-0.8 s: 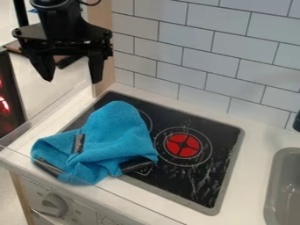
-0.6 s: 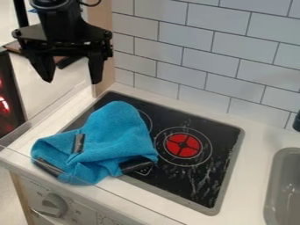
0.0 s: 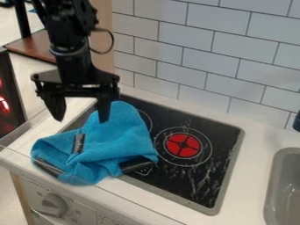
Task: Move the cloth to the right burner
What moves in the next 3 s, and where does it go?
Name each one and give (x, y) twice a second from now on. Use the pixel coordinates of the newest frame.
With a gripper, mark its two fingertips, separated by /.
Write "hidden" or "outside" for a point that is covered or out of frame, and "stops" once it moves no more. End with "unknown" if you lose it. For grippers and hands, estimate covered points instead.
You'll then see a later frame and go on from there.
blue cloth: (99, 145) (99, 147) (104, 138) (119, 124) (143, 121) (161, 128) (166, 133)
black robot gripper: (60, 121)/(103, 123) (70, 153)/(108, 155) (79, 149)/(115, 152) (95, 134)/(130, 138) (120, 129)/(152, 136) (138, 132)/(168, 143) (139, 127)/(172, 136)

